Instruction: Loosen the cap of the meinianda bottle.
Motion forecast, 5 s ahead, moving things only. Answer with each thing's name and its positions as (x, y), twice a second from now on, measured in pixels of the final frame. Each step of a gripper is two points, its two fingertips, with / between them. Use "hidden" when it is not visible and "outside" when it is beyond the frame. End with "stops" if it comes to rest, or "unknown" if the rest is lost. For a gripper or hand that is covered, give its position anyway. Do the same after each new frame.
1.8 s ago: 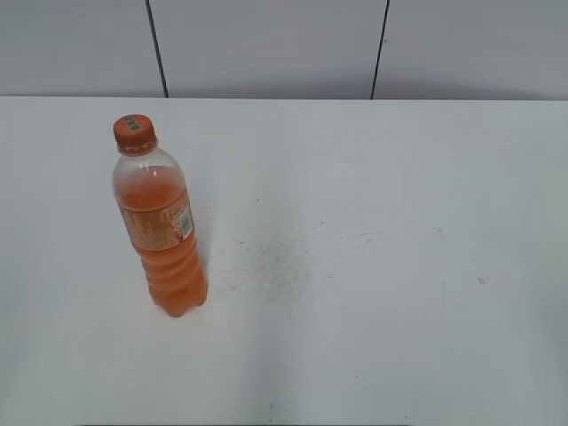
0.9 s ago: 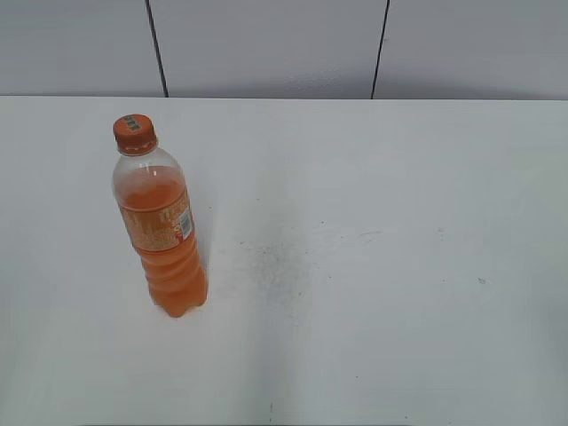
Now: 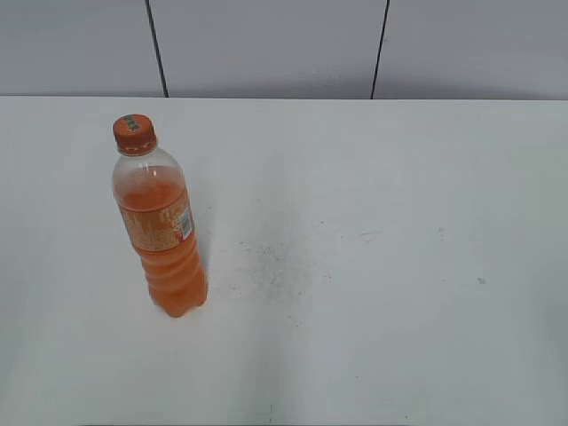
orange soda bottle: (160, 222) (160, 222) (160, 222) (160, 222) (160, 222) (160, 222) (160, 222) (160, 222) (160, 222) (160, 222) (186, 205)
orange bottle cap: (134, 133) (134, 133) (134, 133) (134, 133) (134, 133) (134, 133) (134, 133) (134, 133) (134, 133) (134, 132) (160, 113)
robot's left gripper: outside outside outside outside (31, 175)/(40, 197) (100, 199)/(106, 235) (137, 231)/(138, 270) (159, 229)/(159, 267) (188, 235)/(189, 276) (187, 238)/(189, 265) (202, 221)/(205, 247)

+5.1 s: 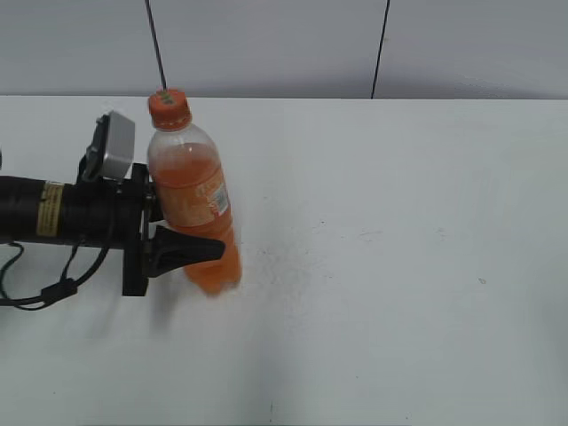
orange soda bottle: (194, 199) (255, 208) (284, 219) (288, 218) stops
orange bottle cap: (169, 107) (248, 118) (284, 133) (290, 132) stops
robot's left gripper: (224, 212)/(227, 239) (292, 216)/(300, 245) (301, 233)/(309, 263) stops
robot's right gripper: outside outside outside outside (557, 41)/outside (332, 78)/(371, 61) (287, 127)/(324, 109) (282, 139)/(307, 127) (303, 137)/(302, 115) (310, 132)/(299, 106) (291, 102)/(330, 78)

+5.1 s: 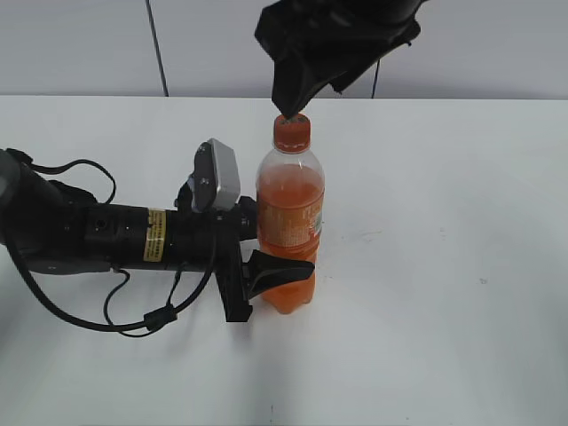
robot's right gripper: (288, 108)/(328, 86) (280, 142)/(316, 123) (297, 145)/(298, 121) (305, 145)/(289, 119) (288, 119)/(288, 65) (270, 119)/(322, 102) (288, 130)/(312, 120) (299, 138)/(296, 114) (297, 139)/(288, 113) (276, 122)/(301, 84) (276, 120)/(326, 105)

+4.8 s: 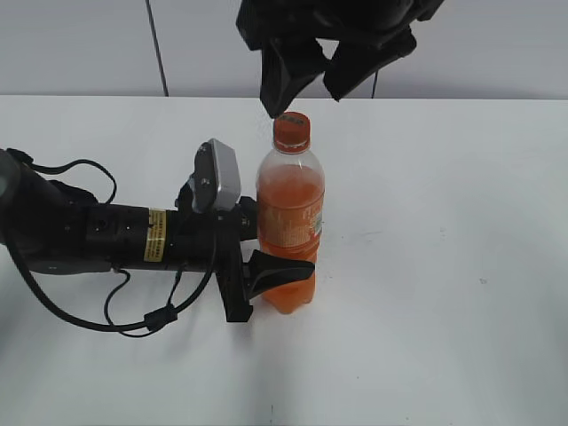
orange bottle cap: (292, 130) (294, 131) (293, 134) (292, 134) (292, 132) (292, 131) (292, 131) (292, 132) (292, 132) (311, 109) (367, 48)
robot's right gripper: (275, 109)/(327, 94) (284, 131)/(313, 121) (291, 144)/(291, 120) (299, 143)/(287, 119) (303, 144)/(285, 107) (277, 111)/(310, 79) (280, 112)/(330, 97) (283, 137)/(310, 130) (293, 147)/(292, 122) (288, 135)/(276, 109) (348, 52)/(375, 38)

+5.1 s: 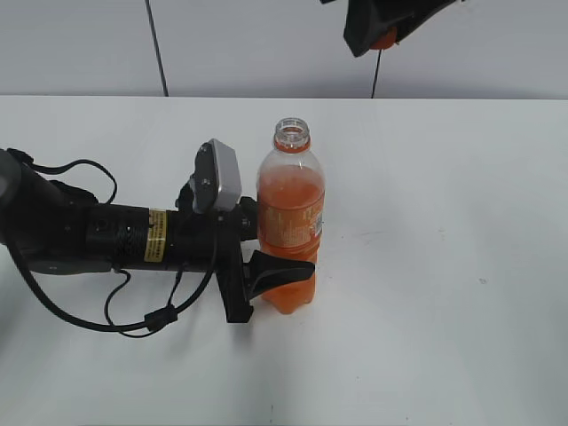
orange bottle cap: (380, 34) (445, 127) (483, 205) (447, 231) (438, 240) stops
robot's left gripper: (304, 236)/(312, 264) (304, 236)/(312, 264) (304, 235)/(312, 263) (304, 233)/(313, 261) (303, 232)/(312, 259) (282, 224)/(296, 266) (210, 243)/(212, 279) (20, 125)/(62, 147) outside/(21, 142) outside outside
robot's right gripper: (362, 44)/(392, 33) (498, 87)/(526, 83) (464, 219)/(487, 217) (433, 238)/(453, 237) (424, 241)/(461, 238) (424, 242)/(462, 239) (435, 195)/(475, 190) (469, 124)/(511, 108) (535, 75)/outside outside outside

